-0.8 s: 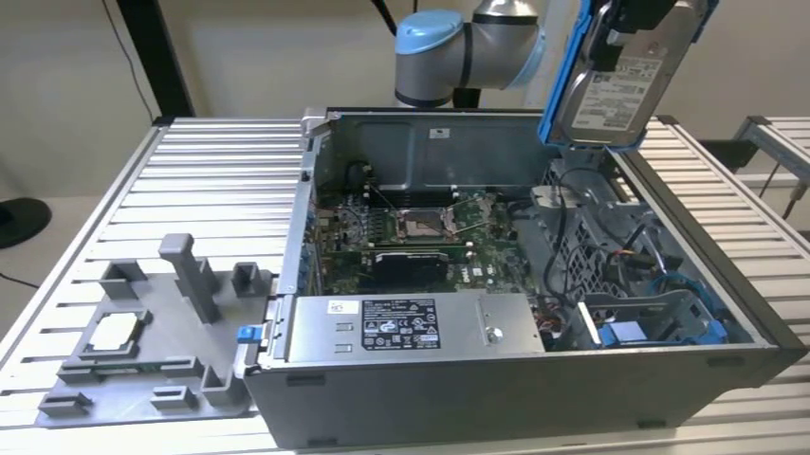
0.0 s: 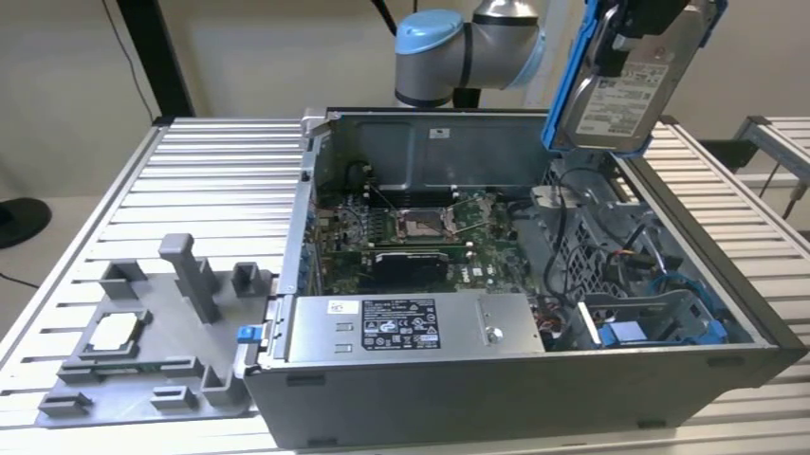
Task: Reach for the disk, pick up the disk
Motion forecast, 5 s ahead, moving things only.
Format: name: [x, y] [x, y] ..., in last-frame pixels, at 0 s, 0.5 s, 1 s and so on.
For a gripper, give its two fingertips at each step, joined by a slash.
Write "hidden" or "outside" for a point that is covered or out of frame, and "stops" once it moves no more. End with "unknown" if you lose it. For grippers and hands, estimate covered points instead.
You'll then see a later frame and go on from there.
hard disk in blue caddy: [632, 72] [636, 76] [640, 79] [644, 82] [648, 85] [652, 88] [657, 92] [662, 96] [666, 100] [671, 104] [675, 108]
gripper: [609, 69]/[609, 69] [613, 73]/[613, 73] [616, 76]/[616, 76] [619, 79]/[619, 79] [622, 82]/[622, 82] [626, 87]/[626, 87] [631, 91]/[631, 91] [634, 95]/[634, 95] [637, 98]/[637, 98] [640, 101]/[640, 101] [645, 106]/[645, 106]

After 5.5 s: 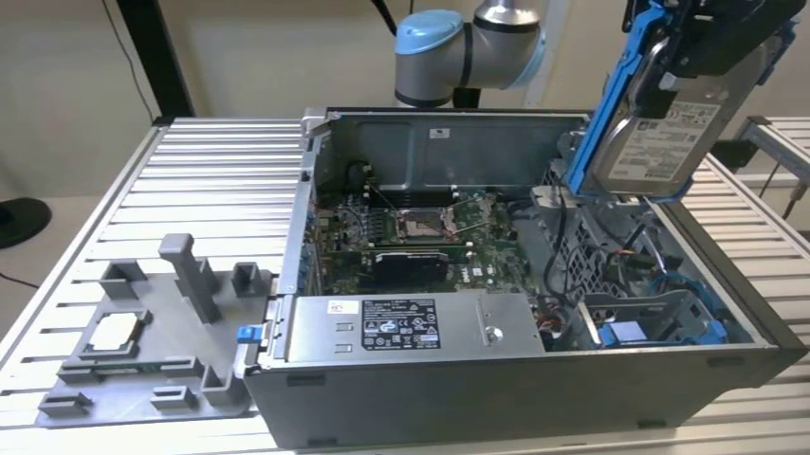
hard disk in blue caddy: [680, 112] [686, 117] [692, 121] [699, 125] [706, 129] [714, 134] [721, 140] [729, 147] [736, 153] [743, 159] [749, 166]
gripper: [649, 110]/[649, 110] [653, 113]/[653, 113] [659, 118]/[659, 118] [667, 123]/[667, 123] [676, 127]/[676, 127] [684, 132]/[684, 132] [692, 137]/[692, 137] [701, 145]/[701, 145] [712, 155]/[712, 155] [718, 162]/[718, 162] [724, 169]/[724, 169]

